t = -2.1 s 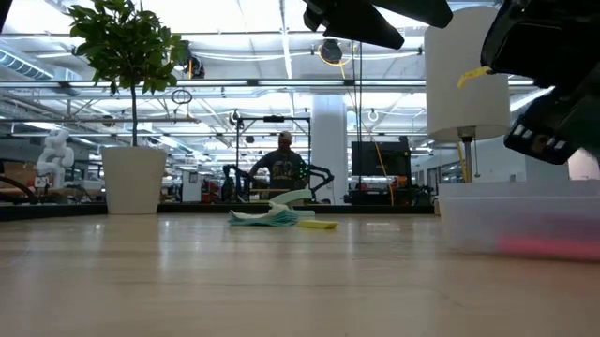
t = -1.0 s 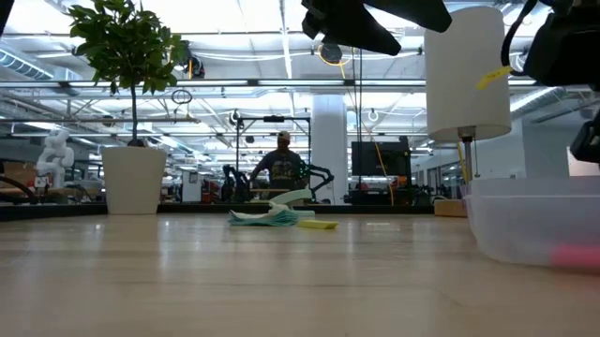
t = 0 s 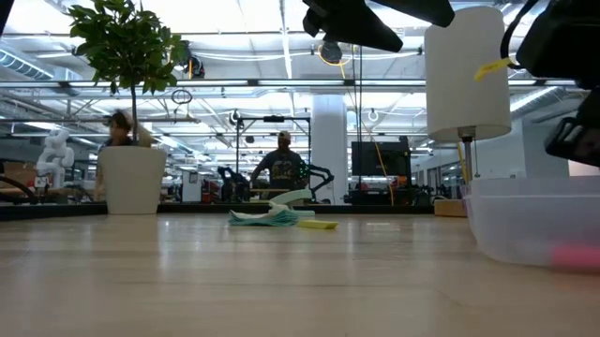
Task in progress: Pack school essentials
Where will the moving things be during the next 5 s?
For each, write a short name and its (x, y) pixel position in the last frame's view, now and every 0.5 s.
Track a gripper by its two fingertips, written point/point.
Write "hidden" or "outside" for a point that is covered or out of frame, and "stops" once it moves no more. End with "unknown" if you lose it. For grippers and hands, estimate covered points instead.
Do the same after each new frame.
robot's left gripper: (401, 45)/(448, 21) (401, 45)/(448, 21) (350, 98)/(387, 91) (287, 150)/(306, 158) (275, 177)/(271, 199) (275, 198)/(276, 218) (274, 207)/(276, 222) (275, 213)/(276, 222) (287, 222)/(288, 229) (291, 220)/(293, 227) (293, 225)/(293, 225)
robot's right gripper: outside outside (557, 110)/(548, 117) (531, 108)/(522, 112) stops

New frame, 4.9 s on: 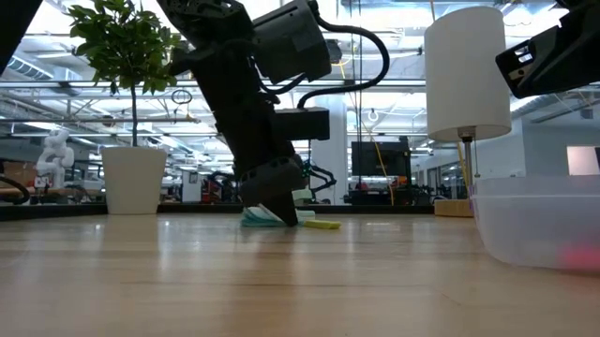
teal paper notepad: (272, 217) (272, 216) (276, 211) (275, 215) (273, 218) (271, 219) (262, 222) (260, 223) (277, 224) stops
yellow highlighter: (322, 225) (322, 225) (322, 225) (322, 225) (322, 225) (322, 225) (336, 226) (339, 227) stops
robot's left gripper: (293, 225)/(293, 225) (293, 215)/(293, 215) (300, 192)/(300, 192) (283, 176)/(284, 178) (277, 202)/(278, 204) (268, 223)/(268, 224) (269, 221)/(269, 221) (258, 181)/(257, 182) (262, 237)/(262, 237) stops
robot's right gripper: (529, 112)/(519, 114) (529, 111)/(519, 114) (478, 99)/(472, 102) (380, 116)/(378, 121) (339, 180)/(332, 172) (311, 217)/(303, 206) (328, 225)/(318, 214) (316, 220)/(304, 203) (319, 246)/(293, 216) (307, 254)/(285, 223) (302, 247)/(290, 230)

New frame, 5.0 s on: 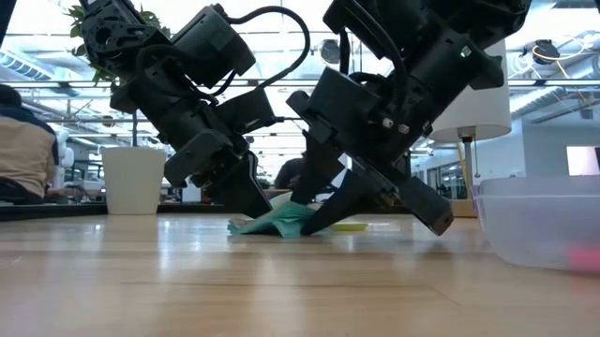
teal paper notepad: (278, 222) (279, 222) (279, 220) (278, 220) (279, 221) (270, 223) (268, 223) (268, 223) (267, 222) (264, 219) (265, 214)
robot's left gripper: (265, 240)/(264, 240) (264, 240)/(264, 241) (263, 241)/(263, 241) (264, 240)/(263, 241) (272, 229)/(271, 232) (265, 187)/(260, 200) (247, 184)/(239, 196) (263, 216)/(253, 236) (277, 225)/(270, 243) (275, 232)/(273, 237) (278, 219)/(278, 219)
robot's right gripper: (302, 247)/(290, 230) (301, 245)/(292, 232) (299, 232)/(291, 219) (300, 234)/(292, 222) (300, 234)/(292, 222) (299, 232)/(290, 220) (299, 235)/(289, 223) (302, 241)/(292, 229) (301, 238)/(292, 227) (316, 249)/(307, 238) (324, 250)/(316, 239)

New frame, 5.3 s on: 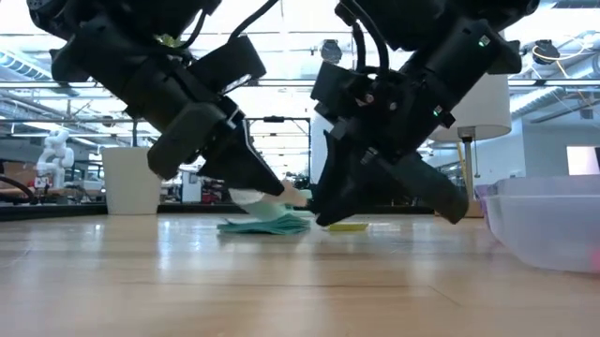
teal paper notepad: (265, 212) (263, 214) (262, 217) (260, 220) (247, 221) (235, 222) (225, 223) (217, 222) (211, 222) stops
robot's left gripper: (283, 192)/(283, 192) (275, 193)/(275, 193) (251, 186)/(249, 189) (254, 215)/(253, 216) (233, 245)/(232, 245) (221, 158)/(220, 158) (189, 234)/(189, 234) (196, 188)/(196, 188) (180, 215)/(180, 215) (161, 216)/(161, 216) (162, 217)/(162, 217)
robot's right gripper: (318, 239)/(312, 227) (302, 221)/(294, 198) (302, 232)/(292, 213) (303, 230)/(295, 213) (322, 235)/(313, 217) (321, 242)/(309, 224) (312, 241)/(300, 223) (313, 243)/(300, 224) (304, 239)/(291, 220) stops

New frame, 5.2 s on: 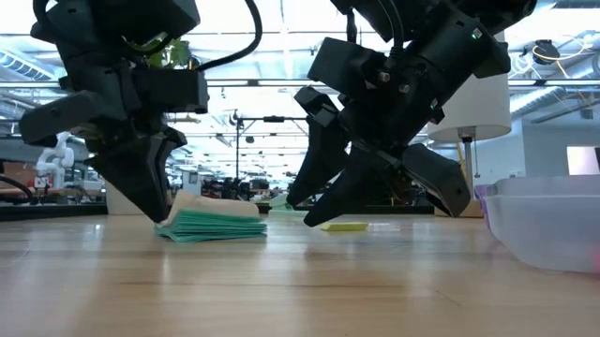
teal paper notepad: (211, 221) (222, 220) (225, 214) (226, 215) (226, 214) (225, 211) (223, 207) (224, 208) (220, 200) (226, 205) (227, 206)
robot's left gripper: (163, 219)/(163, 220) (171, 221)/(170, 221) (174, 228)/(173, 228) (174, 228)/(173, 228) (173, 228)/(173, 228) (173, 228)/(173, 228) (173, 228)/(173, 228) (174, 228)/(173, 228) (176, 227)/(175, 227) (180, 226)/(180, 226) (183, 224)/(182, 225)
robot's right gripper: (303, 239)/(290, 221) (288, 228)/(271, 200) (286, 236)/(263, 201) (276, 247)/(253, 212) (273, 248)/(249, 209) (267, 238)/(249, 204) (260, 230)/(242, 194) (263, 238)/(239, 190) (253, 223)/(234, 175) (241, 209)/(224, 159) (247, 218)/(229, 173)

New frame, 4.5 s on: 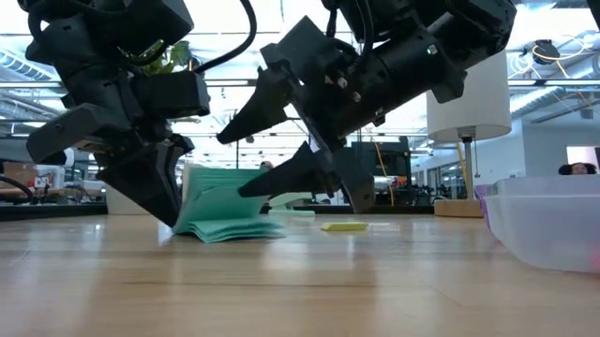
teal paper notepad: (226, 205) (227, 206) (228, 207) (229, 208) (227, 211) (226, 212) (229, 212) (231, 212) (232, 212) stops
robot's left gripper: (180, 226)/(180, 226) (183, 224)/(182, 225) (189, 221)/(189, 221) (197, 216)/(196, 216) (210, 206)/(209, 207) (214, 203)/(214, 203) (228, 133)/(223, 135) (221, 182)/(214, 207) (228, 193)/(227, 205) (227, 198)/(227, 200) (229, 199)/(229, 200)
robot's right gripper: (241, 209)/(224, 159) (247, 218)/(229, 173) (242, 211)/(229, 183) (243, 212)/(232, 189) (249, 221)/(235, 195) (244, 211)/(242, 208) (246, 213)/(245, 212) (247, 214)/(247, 213) (247, 211)/(247, 211) (247, 211)/(243, 202) (253, 222)/(244, 202)

